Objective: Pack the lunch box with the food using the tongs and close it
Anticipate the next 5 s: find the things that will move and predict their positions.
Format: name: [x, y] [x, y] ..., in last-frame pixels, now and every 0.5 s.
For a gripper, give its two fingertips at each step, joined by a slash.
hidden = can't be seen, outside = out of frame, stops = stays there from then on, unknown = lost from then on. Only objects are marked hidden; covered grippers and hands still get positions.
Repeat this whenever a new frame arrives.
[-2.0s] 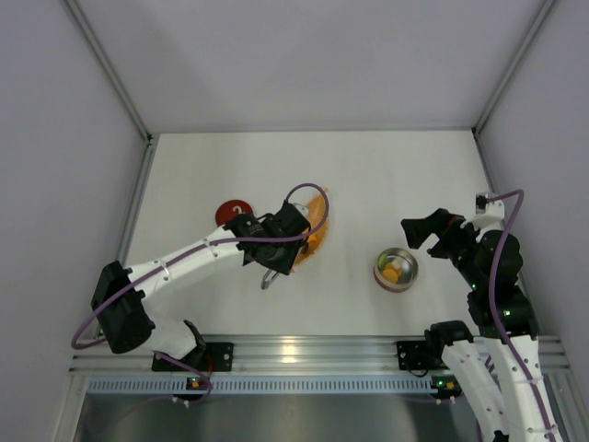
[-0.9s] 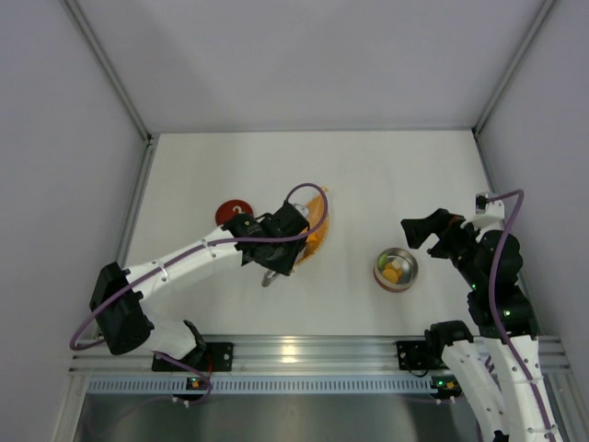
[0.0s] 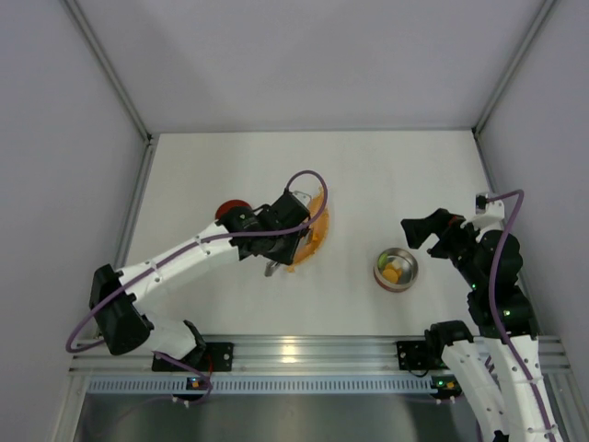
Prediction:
metal tongs: [289, 252] [331, 252] [364, 262] [381, 276] [381, 276] [370, 269] [327, 249] [290, 235] [289, 237] [292, 242] [292, 242]
robot's left gripper: [282, 254]/[290, 258] [308, 238]/[317, 242] [362, 261]/[370, 267] [372, 271]/[379, 278] [371, 271]/[381, 279] [370, 269]/[381, 278] [303, 239]/[317, 245] [271, 233]/[286, 240] [274, 238]/[287, 248] stops

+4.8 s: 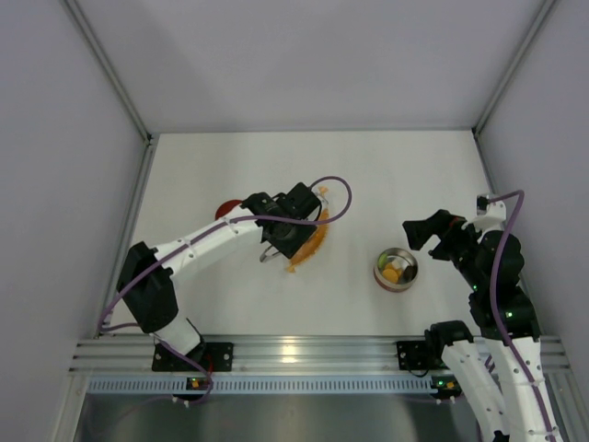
metal tongs: [292, 243] [292, 242] [292, 243] [291, 243] [289, 242] [290, 238] [290, 237] [287, 241] [288, 240] [295, 234] [334, 236]
orange food piece: [309, 238] [310, 237] [312, 234] [311, 234] [308, 235] [307, 235] [306, 235] [306, 233] [307, 229] [315, 219] [364, 216]
robot's left gripper: [276, 240]/[289, 252] [276, 239]/[289, 250] [279, 243]/[291, 253] [279, 245]/[290, 253] [281, 244]/[288, 249] [283, 240]/[289, 244] [282, 241]/[288, 245] [278, 243]/[287, 249] [279, 244]/[285, 248] [288, 234]/[294, 238] [330, 238]/[336, 243]

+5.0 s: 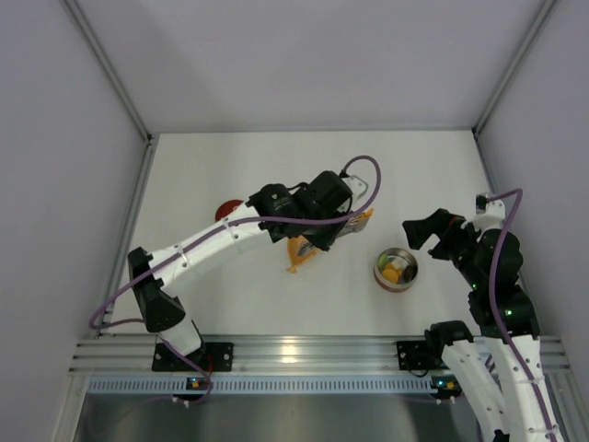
metal tongs: [334, 236] [364, 264] [375, 272] stops
orange food piece: [364, 216] [393, 255] [403, 264] [406, 261] [407, 258] [408, 259] [408, 260] [408, 263] [408, 265] [407, 269] [406, 274]
robot's left gripper: [325, 237]/[331, 242] [356, 264]/[362, 270] [367, 271]/[373, 277] [370, 273]/[376, 279] [370, 274]/[376, 280] [370, 277]/[377, 282] [371, 278]/[377, 283] [369, 277]/[379, 285] stops
robot's right gripper: [406, 221]/[435, 227] [408, 219]/[439, 225] [411, 219]/[441, 226] [413, 220]/[444, 227] [413, 220]/[444, 228] [412, 222]/[444, 230] stops

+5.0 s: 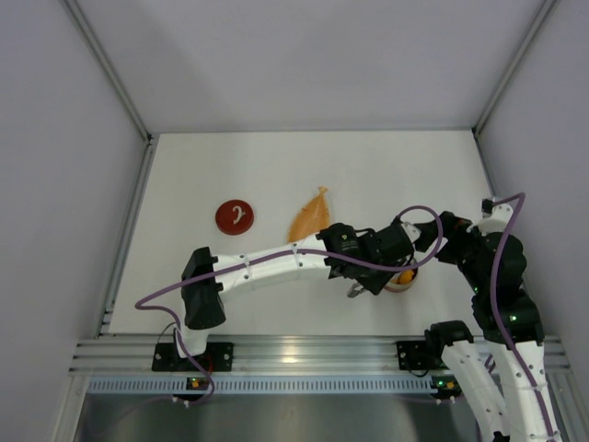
metal tongs: [378, 274] [376, 274] [357, 262] [302, 208] [272, 175] [271, 174] [273, 190] [279, 181] [281, 176] [281, 181] [281, 184]
robot's left gripper: [370, 279]/[380, 288] [370, 279]/[378, 287] [355, 268]/[364, 275] [293, 210]/[305, 214] [262, 181]/[274, 182] [266, 188]/[278, 188] [266, 196]/[281, 196] [269, 189]/[287, 188] [270, 185]/[289, 184] [269, 190]/[288, 190] [267, 192]/[288, 192]
robot's right gripper: [414, 224]/[446, 232] [414, 224]/[446, 232] [410, 224]/[442, 231] [407, 221]/[438, 228] [395, 217]/[425, 224] [391, 219]/[421, 227] stops

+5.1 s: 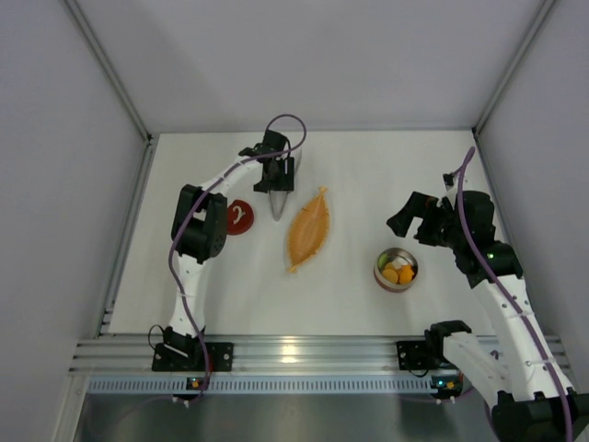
round red lid: [235, 217] [235, 217] [235, 217] [235, 217] [234, 217] [233, 218] [232, 220] [232, 219] [236, 217] [238, 211] [238, 203]
robot's left gripper: [267, 192]/[288, 192] [264, 183]/[285, 183] [240, 214]/[259, 213] [235, 213]/[252, 211] [233, 216]/[248, 214] [232, 217]/[243, 216] [236, 215]/[241, 214] [237, 214]/[241, 213] [238, 213]/[239, 213] [237, 212]/[238, 212] [235, 199]/[237, 199]

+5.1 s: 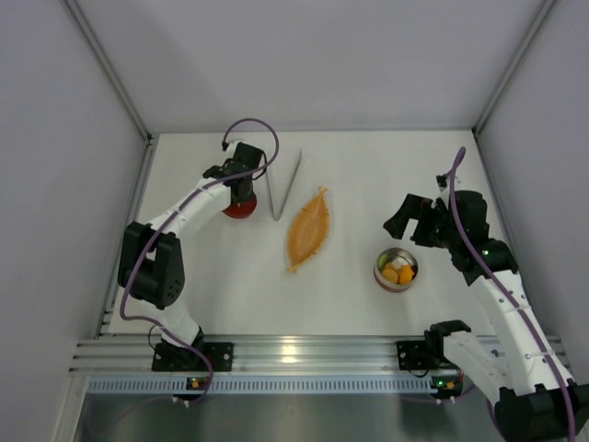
round red lid: [238, 202] [272, 199] [313, 198] [363, 232] [389, 254] [397, 265] [399, 264] [400, 263] [397, 257] [385, 241] [375, 229]
round metal lunch box: [396, 270] [396, 270] [396, 270] [396, 270] [396, 270] [396, 270] [397, 269] [398, 268] [396, 262] [384, 246] [374, 234]
robot's left gripper: [236, 197]/[238, 197] [255, 187]/[257, 187] [310, 195]/[312, 195] [364, 232]/[365, 232] [389, 250]/[390, 250] [394, 262]/[395, 263] [397, 261]/[398, 262] [396, 259]/[397, 259] [393, 251]/[394, 252] [378, 235]/[379, 236] [363, 220]/[365, 221]
robot's right gripper: [385, 225]/[415, 230] [388, 223]/[419, 229] [401, 212]/[433, 220] [414, 208]/[449, 219] [427, 208]/[463, 221] [427, 209]/[464, 223] [427, 209]/[464, 223] [427, 209]/[464, 223] [427, 209]/[464, 223] [427, 209]/[463, 223] [421, 214]/[457, 227]

